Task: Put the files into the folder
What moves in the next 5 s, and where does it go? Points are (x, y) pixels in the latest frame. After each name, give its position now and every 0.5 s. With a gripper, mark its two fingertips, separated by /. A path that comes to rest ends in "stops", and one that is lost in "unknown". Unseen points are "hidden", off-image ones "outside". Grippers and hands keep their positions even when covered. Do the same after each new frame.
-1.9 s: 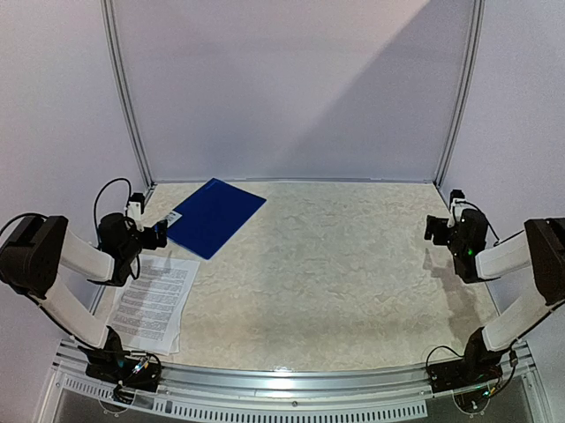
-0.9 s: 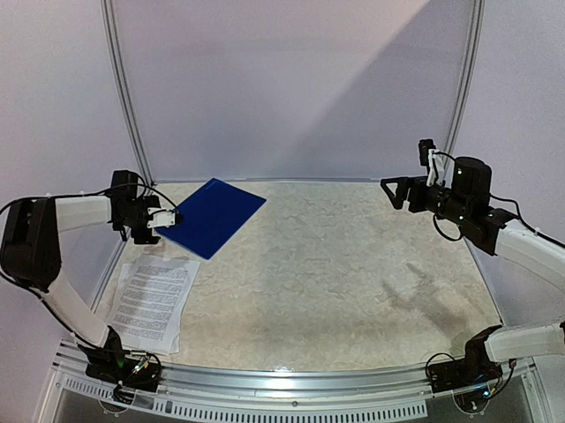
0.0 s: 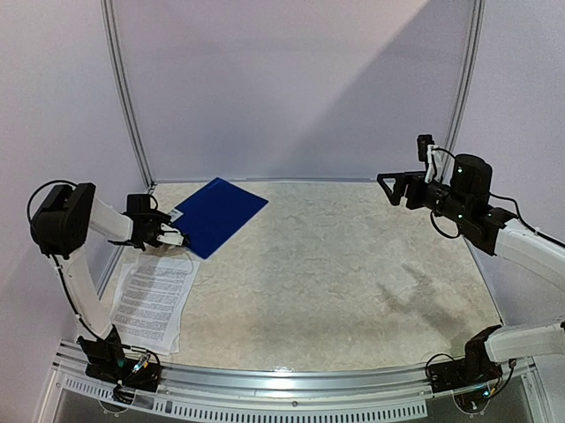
blue folder: (213, 216) (218, 214) (224, 211) (226, 210) (240, 208) (249, 216) (252, 219) (252, 217) (273, 222) (290, 251) (302, 268)
robot's left gripper: (167, 218)/(162, 232) (175, 218)/(171, 232) (181, 215)/(178, 227) (186, 217)/(183, 225) (193, 209)/(193, 209) (204, 201)/(204, 201) (208, 209)/(208, 209) (204, 209)/(204, 209) (179, 207)/(194, 216) (172, 193)/(185, 205) (211, 236)/(220, 251)
robot's right gripper: (378, 178)/(403, 175) (376, 176)/(400, 173) (375, 175)/(398, 172) (375, 174)/(398, 172) (373, 174)/(397, 176) (303, 216)/(324, 232) (273, 242)/(288, 264) (273, 238)/(273, 238) (311, 236)/(311, 236) (345, 243)/(345, 243) (362, 260)/(371, 261)

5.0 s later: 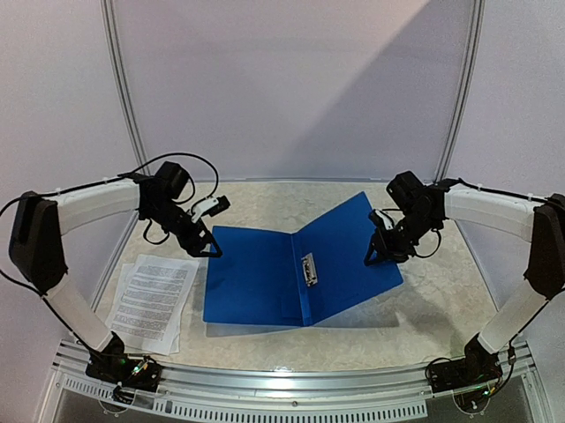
robot's left gripper: (211, 241)/(220, 255) (209, 244)/(223, 258) (215, 251)/(229, 254) (224, 253)/(228, 250) stops
robot's right gripper: (365, 263)/(376, 264) (383, 261)/(403, 261) (379, 258)/(399, 255) (377, 232)/(398, 226) (323, 256)/(332, 256) (309, 277)/(314, 279) (310, 282)/(316, 284) (310, 287)/(311, 288) (309, 288)/(312, 289) (310, 288)/(311, 288) (314, 288)/(314, 288)

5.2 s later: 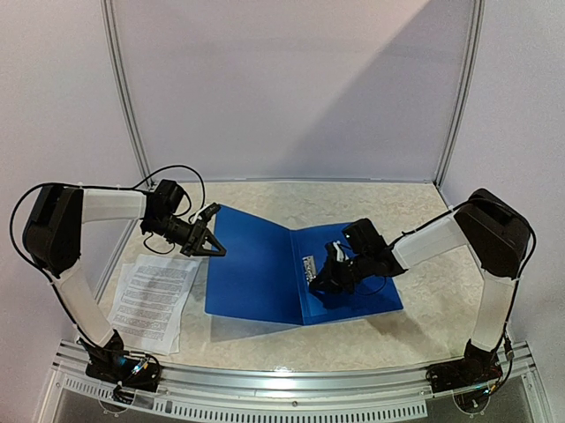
robot's right gripper: (314, 287)/(314, 287) (316, 284)/(316, 284) (314, 284)/(314, 284) (317, 274)/(317, 274) (319, 275)/(319, 275) (313, 267)/(317, 269) (303, 236)/(314, 240) (304, 265)/(309, 236) (301, 270)/(300, 254) (299, 249)/(300, 237) (298, 243)/(300, 231)

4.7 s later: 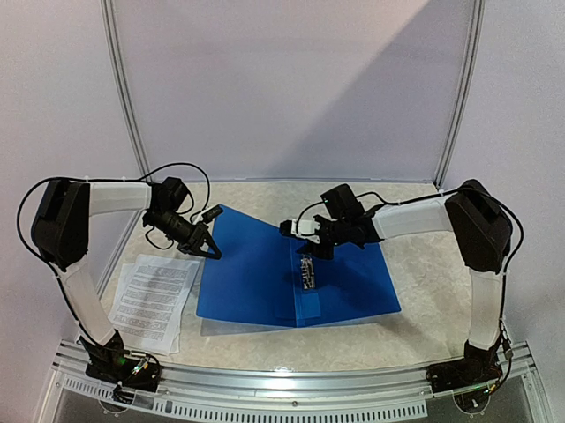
densely printed paper sheet: (154, 300) (154, 300) (154, 300) (154, 300) (154, 300) (153, 300) (153, 304) (139, 284) (140, 238) (151, 205) (171, 212)
robot's left gripper: (220, 256)/(220, 256) (218, 258)/(221, 257) (211, 237)/(220, 237) (127, 237)/(144, 240) (123, 255)/(139, 261) (134, 258)/(143, 261) (144, 262)/(144, 262) (131, 228)/(131, 228) (118, 173)/(118, 174) (118, 144)/(118, 144) (127, 149)/(128, 149)
robot's right gripper: (298, 251)/(299, 239) (298, 240)/(300, 229) (293, 215)/(301, 201) (278, 207)/(292, 199) (283, 234)/(298, 225) (283, 233)/(298, 224) (286, 233)/(301, 224) (282, 232)/(297, 223) (231, 203)/(243, 196) (193, 212)/(206, 202) (199, 210)/(199, 210)

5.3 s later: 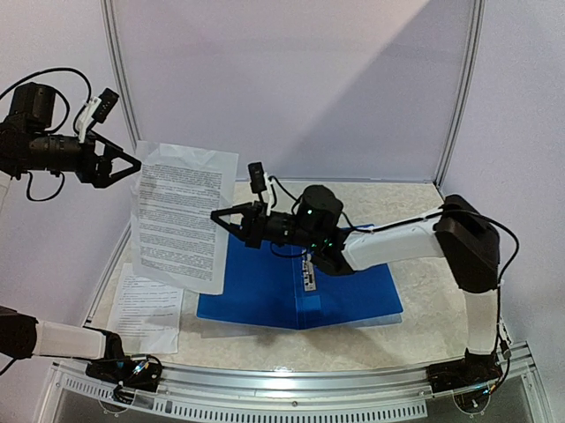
densely printed paper sheet: (183, 217) (299, 207) (347, 253) (361, 273) (356, 271) (352, 267) stops
robot's left gripper: (123, 153)/(141, 166) (140, 184)/(160, 192) (177, 232)/(196, 228) (189, 257)/(207, 250) (207, 268)/(216, 264) (209, 265)/(215, 262) (211, 264)/(212, 264) stops
robot's right gripper: (215, 213)/(215, 213) (324, 190)/(324, 190) (378, 234)/(378, 234) (378, 254)/(378, 254) (373, 248)/(373, 248) (369, 248)/(369, 248) (369, 248)/(369, 248) (372, 250)/(372, 250) (375, 252)/(375, 252) (374, 250)/(374, 250) (378, 249)/(378, 249)

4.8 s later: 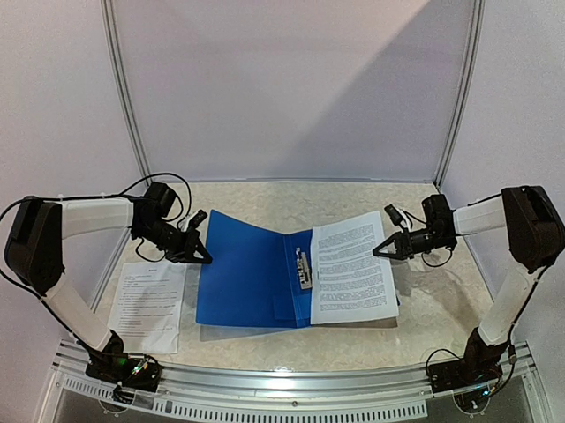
robot's left gripper: (210, 261)/(211, 261) (210, 261)/(211, 260) (211, 260)/(211, 260) (211, 259)/(211, 259) (211, 260)/(212, 260) (212, 259)/(212, 259) (212, 259)/(212, 259) (209, 257)/(213, 256) (167, 200)/(187, 207) (120, 248)/(139, 263) (121, 267)/(140, 280)
robot's right gripper: (375, 252)/(375, 252) (376, 249)/(376, 249) (373, 249)/(373, 249) (363, 239)/(363, 239) (365, 246)/(365, 246) (362, 247)/(362, 247) (359, 248)/(369, 252) (364, 241)/(386, 240) (359, 210)/(385, 203) (349, 229)/(376, 219) (349, 232)/(375, 221)

